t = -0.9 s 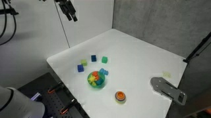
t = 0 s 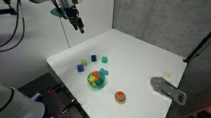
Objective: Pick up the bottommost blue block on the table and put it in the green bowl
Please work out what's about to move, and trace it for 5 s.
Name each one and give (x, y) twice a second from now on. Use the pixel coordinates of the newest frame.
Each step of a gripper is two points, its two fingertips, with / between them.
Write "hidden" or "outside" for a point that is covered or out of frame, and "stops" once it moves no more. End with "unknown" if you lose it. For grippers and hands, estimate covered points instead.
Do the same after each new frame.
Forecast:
gripper: (83, 33)/(77, 30) (83, 42)/(77, 38) (83, 52)/(77, 48) (82, 59)/(77, 55) (81, 64)/(76, 61) (80, 66)/(77, 62) (83, 67)/(79, 62) (81, 68)/(78, 63) (81, 69)/(78, 64) (80, 68)/(78, 63) (80, 70)/(77, 66)

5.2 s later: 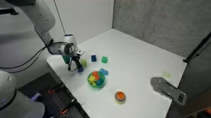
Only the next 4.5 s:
dark blue block: (80, 69) (82, 69) (87, 68) (94, 67) (97, 71) (99, 74) stops
gripper: (80, 70)/(78, 66) (81, 72)/(79, 69) (86, 70)/(85, 68) (94, 69)/(93, 66) (97, 75)/(95, 72) (95, 78)/(94, 73) (93, 70)/(90, 64) (87, 64)/(83, 57) (93, 61)/(88, 54) (99, 49)/(93, 43)

